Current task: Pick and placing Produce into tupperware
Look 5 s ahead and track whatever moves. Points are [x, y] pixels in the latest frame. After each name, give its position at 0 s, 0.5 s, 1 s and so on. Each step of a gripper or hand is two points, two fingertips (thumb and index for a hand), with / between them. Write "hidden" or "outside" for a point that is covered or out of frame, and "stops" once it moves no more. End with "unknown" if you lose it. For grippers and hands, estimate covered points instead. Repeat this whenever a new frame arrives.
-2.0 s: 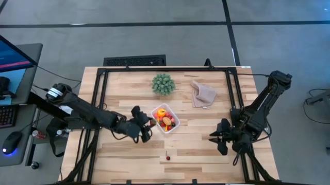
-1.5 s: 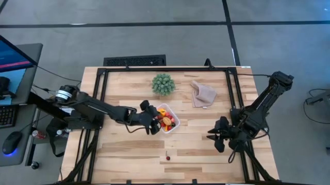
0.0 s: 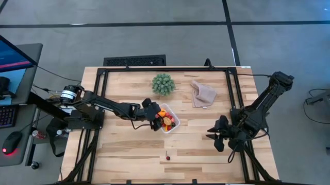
robot's left gripper: [160, 110]/[164, 117] [159, 119]/[161, 126] [144, 126]/[144, 135] [130, 122]/[130, 131] [126, 123]/[127, 132] [124, 125]/[125, 134] stops
robot's right gripper: [206, 135]/[207, 131] [201, 133]/[202, 130] [183, 146]/[183, 142] [167, 160]/[169, 153] [166, 160]/[169, 152] [168, 160]/[171, 152] [166, 161]/[169, 154] [166, 159]/[169, 152] [167, 160]/[170, 153] [168, 159]/[169, 155] [168, 159]/[169, 156]

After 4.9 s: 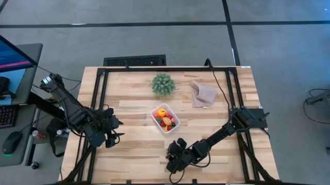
dark red cherry: [169, 155] [169, 154] hidden hidden hidden hidden hidden [173, 120] [173, 119] [171, 113] [169, 110]
robot's left gripper: [124, 124]/[124, 133] [124, 124]/[124, 133] [124, 124]/[124, 133] [124, 124]/[124, 133] [124, 124]/[125, 133] [124, 124]/[125, 133] [124, 124]/[125, 133] [124, 123]/[125, 132] [125, 121]/[126, 130] [125, 120]/[127, 129] [126, 116]/[128, 125]
robot's right gripper: [168, 159]/[169, 156] [168, 159]/[169, 157] [168, 159]/[169, 157] [167, 160]/[168, 158] [164, 159]/[165, 157] [161, 148]/[162, 146] [161, 133]/[161, 130] [170, 115]/[171, 113] [173, 115]/[175, 114] [169, 113]/[170, 111] [168, 109]/[169, 108]

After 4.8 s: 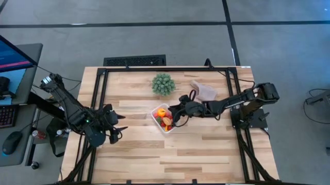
robot's left gripper: [126, 118]/[128, 127] [126, 115]/[128, 124] [126, 115]/[128, 124] [126, 115]/[128, 123] [125, 121]/[126, 130] [128, 114]/[131, 123] [141, 123]/[139, 134] [151, 98]/[150, 108] [148, 89]/[148, 99] [130, 91]/[131, 100] [122, 95]/[123, 104]
robot's right gripper: [168, 109]/[169, 108] [164, 112]/[165, 111] [164, 111]/[165, 110] [163, 113]/[166, 111] [161, 113]/[164, 110] [162, 106]/[163, 104] [172, 105]/[171, 97] [184, 95]/[184, 86] [192, 97]/[192, 87] [201, 98]/[200, 88] [208, 99]/[207, 90]

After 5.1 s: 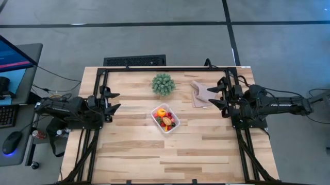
robot's left gripper: [120, 95]/[121, 104] [117, 94]/[118, 104] [114, 94]/[114, 104] [124, 96]/[125, 104] [124, 96]/[126, 105] [124, 96]/[125, 105] [124, 97]/[124, 106] [124, 97]/[124, 106] [124, 98]/[124, 107] [124, 98]/[124, 107] [127, 100]/[127, 109]
robot's right gripper: [208, 99]/[207, 90] [208, 98]/[207, 89] [208, 98]/[207, 89] [208, 99]/[207, 90] [214, 99]/[213, 90] [227, 101]/[225, 91] [227, 101]/[225, 92] [222, 102]/[220, 93] [217, 105]/[214, 97] [212, 108]/[210, 100] [206, 112]/[205, 105]

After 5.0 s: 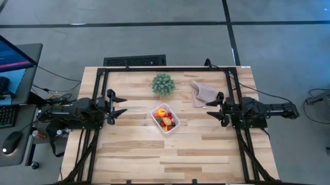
robot's left gripper: [127, 100]/[127, 109] [129, 106]/[129, 114] stops

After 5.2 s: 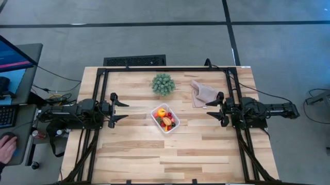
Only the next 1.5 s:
human hand: [0, 141]/[8, 136] [1, 140]/[10, 137] [3, 139]/[13, 138] [4, 138]/[14, 138]

